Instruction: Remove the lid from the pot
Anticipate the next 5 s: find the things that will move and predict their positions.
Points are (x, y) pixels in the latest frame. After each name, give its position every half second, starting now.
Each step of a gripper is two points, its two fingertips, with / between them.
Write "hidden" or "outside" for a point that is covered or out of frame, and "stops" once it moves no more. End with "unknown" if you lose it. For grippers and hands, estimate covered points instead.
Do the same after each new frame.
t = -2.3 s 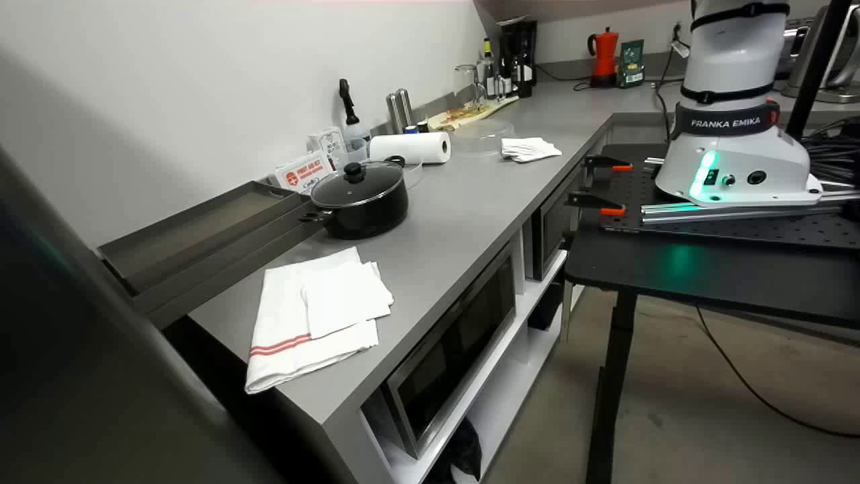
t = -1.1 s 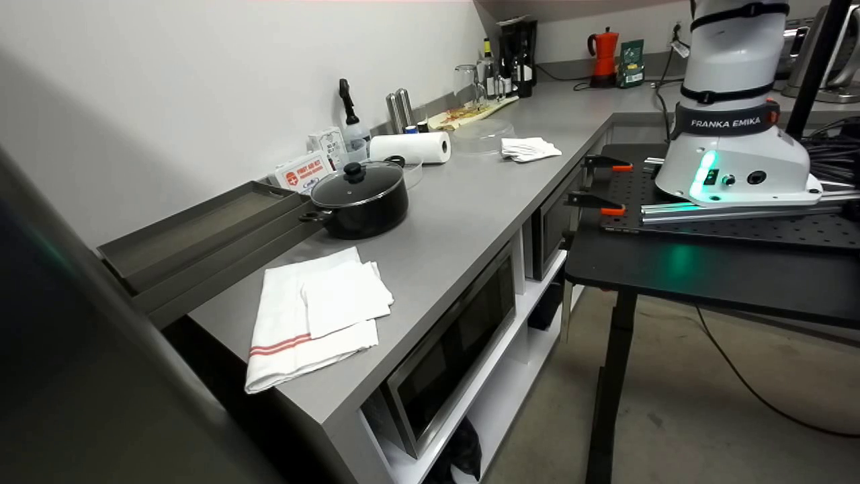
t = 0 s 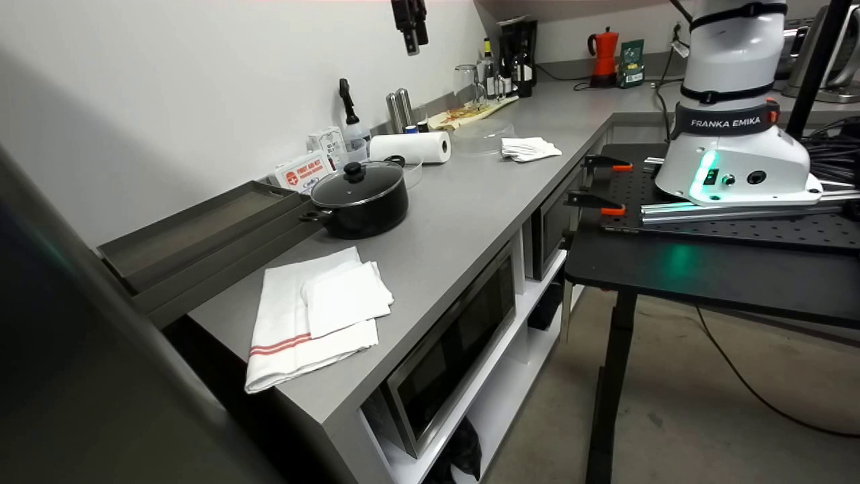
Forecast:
glass pot lid with black knob: (357, 184) (357, 184) (357, 184) (357, 184) (357, 184) (357, 184) (357, 184) (357, 184) (356, 184) (354, 184) (343, 173)
gripper: (422, 45)/(413, 56) (379, 80)/(367, 91) (352, 106)/(338, 118) (344, 121)/(328, 133) (350, 134)/(334, 146) (360, 151)/(344, 164) (360, 157)/(344, 169) (363, 164)/(348, 177) (360, 168)/(351, 175) (358, 168)/(350, 176) (343, 156)/(334, 163)

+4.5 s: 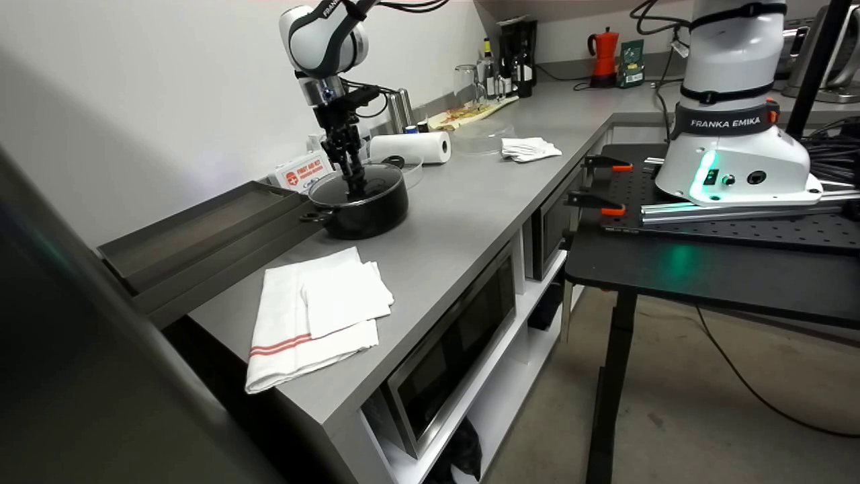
glass pot lid with black knob: (355, 184) (343, 175) (343, 151) (370, 127) (398, 110) (429, 106) (452, 116) (461, 132) (457, 146) (447, 150) (446, 155)
gripper: (359, 168)/(351, 176) (344, 157)/(336, 165) (346, 134)/(338, 141) (373, 110)/(365, 117) (403, 91)/(393, 96) (436, 90)/(425, 93) (461, 103)/(449, 105) (470, 120)/(458, 122) (464, 135)/(453, 139) (451, 137)/(440, 140) (453, 145)/(442, 148)

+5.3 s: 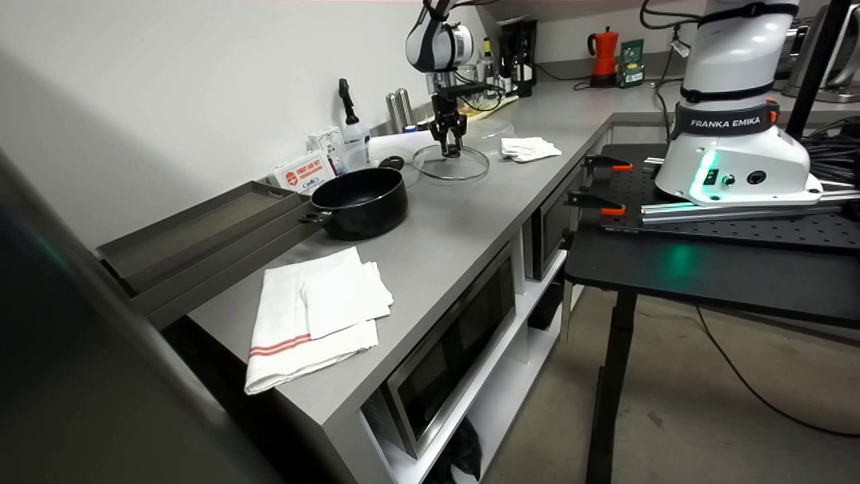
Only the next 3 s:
gripper: (460, 151)/(449, 154) (468, 156)/(456, 159) (468, 156)/(456, 159) (468, 156)/(456, 159) (469, 152)/(449, 157) (463, 151)/(442, 157) (453, 134)/(432, 139)

